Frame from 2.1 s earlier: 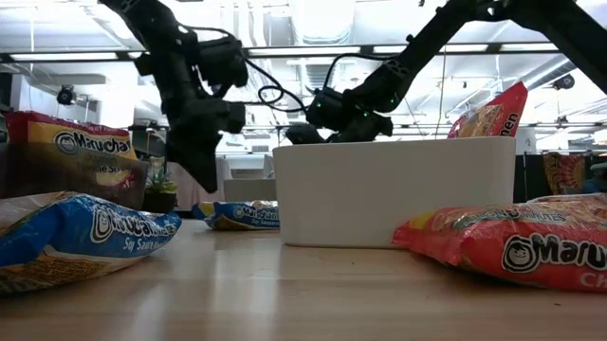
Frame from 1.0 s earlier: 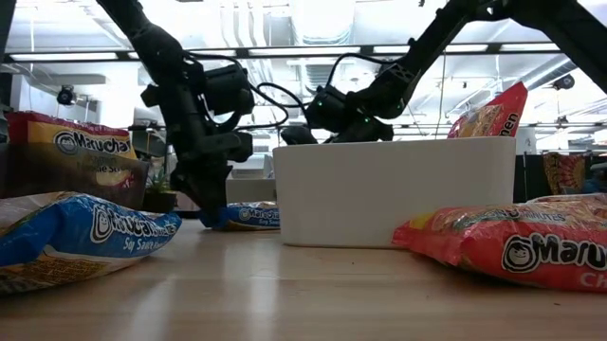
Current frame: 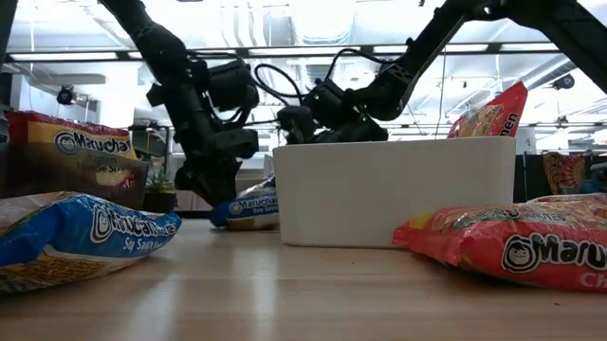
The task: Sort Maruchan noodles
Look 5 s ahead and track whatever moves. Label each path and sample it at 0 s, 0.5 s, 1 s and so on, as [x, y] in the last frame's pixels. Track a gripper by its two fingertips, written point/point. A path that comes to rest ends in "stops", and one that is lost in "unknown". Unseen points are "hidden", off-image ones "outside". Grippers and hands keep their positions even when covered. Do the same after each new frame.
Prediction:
blue ramen packet: [261, 204] [273, 160] [274, 134] [270, 152] [267, 177] [261, 180] [259, 186] [259, 186] [258, 186] stops
robot's left gripper: [233, 221]/[235, 220] [242, 133]/[244, 131] [250, 43]/[252, 41] [235, 42]/[237, 42] [226, 55]/[228, 54] [227, 57]/[229, 56] [230, 58]/[232, 58] [243, 80]/[245, 79] [257, 140]/[263, 138] [236, 166]/[255, 164] [232, 164]/[244, 163]
robot's right gripper: [269, 198]/[270, 199] [282, 146]/[283, 147] [283, 111]/[284, 112] [263, 128]/[264, 129] [270, 160]/[272, 161] [246, 145]/[251, 150] [246, 147]/[251, 151] [288, 83]/[291, 86] [317, 48]/[318, 51] [333, 67]/[335, 70] [338, 76]/[340, 79]

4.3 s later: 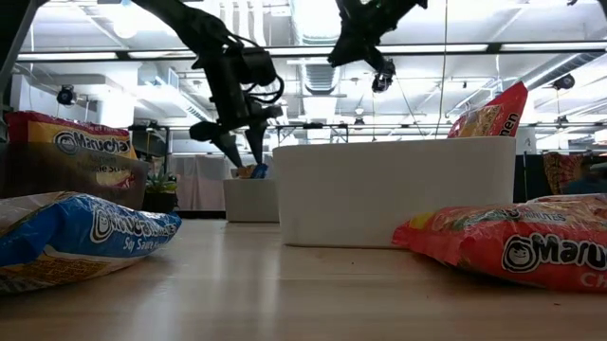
robot's left gripper: [241, 167]/[258, 163] [228, 168]/[245, 168] [241, 137]/[251, 137] [272, 86]/[281, 82] [290, 70]/[300, 65] [281, 56]/[290, 50] [279, 46]/[288, 40] [279, 46]/[288, 40] [279, 47]/[288, 41] [282, 45]/[291, 39] [285, 43]/[294, 37]
robot's right gripper: [330, 61]/[332, 64] [336, 75]/[338, 78] [385, 89]/[387, 92] [507, 141]/[511, 143] [605, 191]/outside [558, 224]/[562, 225] [379, 159]/[381, 162] [420, 177]/[432, 185] [417, 201]/[446, 220] [405, 211]/[425, 228] [408, 211]/[408, 211]

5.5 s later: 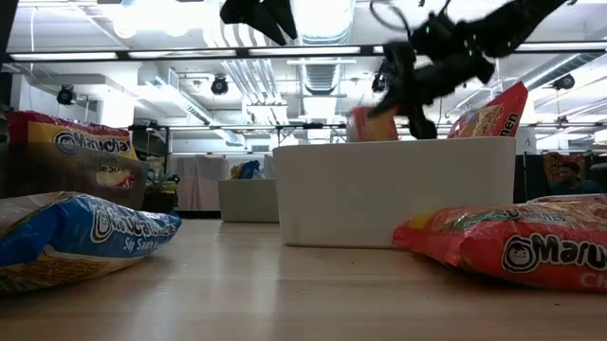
orange-red ramen packet: [373, 142] [365, 74] [376, 62] [371, 118] [367, 158] [356, 164] [351, 167] [353, 171] [368, 164] [389, 150] [422, 149]
robot's left gripper: [284, 43]/[293, 37] [258, 2]/outside outside outside outside [293, 42]/[301, 30] [324, 74]/[333, 48] [340, 125]/[350, 101] [370, 136]/[374, 131] [405, 110]/[405, 110] [458, 124]/[458, 124]
robot's right gripper: [368, 122]/[368, 122] [351, 34]/[351, 34] [391, 19]/[391, 19] [386, 107]/[386, 107] [380, 144]/[380, 144] [377, 137]/[361, 133] [380, 137]/[361, 132] [378, 139]/[366, 137] [398, 137]/[387, 134] [390, 38]/[386, 41] [476, 27]/[476, 28]

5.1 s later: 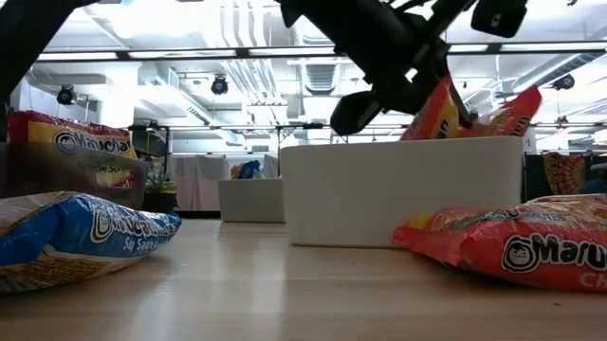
dark red ramen packet: [574, 213] [574, 213] [574, 213] [574, 213] [574, 213] [566, 201] [550, 199] [476, 117] [439, 29] hidden hidden
robot's left gripper: [465, 127]/[465, 127] [457, 111]/[464, 105] [392, 17]/[406, 3] outside outside outside outside outside outside outside outside
robot's right gripper: [481, 25]/[481, 26] [493, 12]/[492, 16] outside/[544, 5] outside outside outside [571, 221]/[572, 221] [487, 105]/[487, 105] [452, 2]/[452, 2] outside outside

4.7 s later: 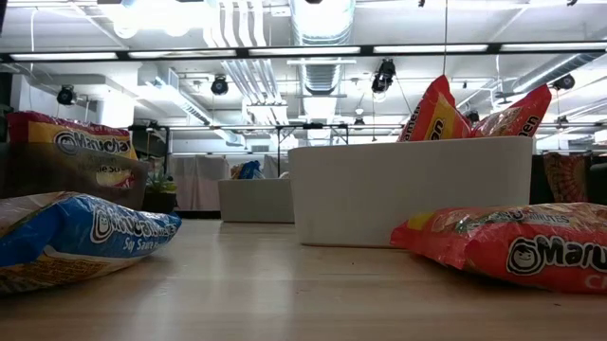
dark red ramen packet: hidden hidden hidden hidden [177, 51] [63, 98] [60, 73] [27, 107] [3, 139] [17, 159] [28, 161]
robot's left gripper: outside outside outside outside [190, 36]/[190, 36] [64, 86]/[64, 86] [61, 62]/[61, 62] outside outside outside [7, 153]/[14, 158]

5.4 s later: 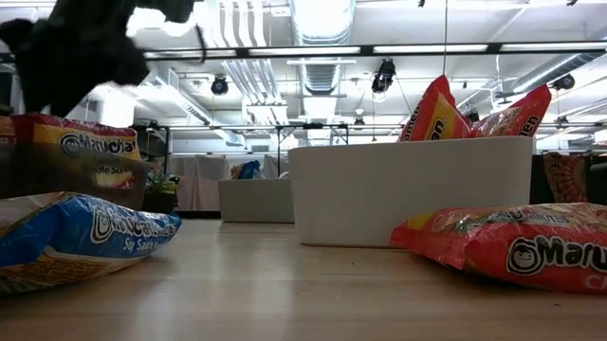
dark red ramen packet: [28, 161] [28, 161] [28, 161] [30, 160] [28, 147] [25, 137] [27, 152] stops
blue ramen packet: [76, 242] [76, 242] [76, 242] [76, 242] [76, 242] [76, 242] [76, 242] [76, 242] [76, 242] [91, 242] [114, 243]
robot's left gripper: [22, 120]/[45, 125] [75, 133]/[97, 137] [72, 157]/[95, 162] [59, 179]/[77, 183] [51, 159]/[51, 159] [29, 159]/[30, 159] [61, 119]/[76, 120] outside outside outside [88, 161]/[88, 161]
robot's right gripper: outside outside outside outside outside outside outside outside outside [414, 29]/[444, 69] [335, 45]/[373, 85]

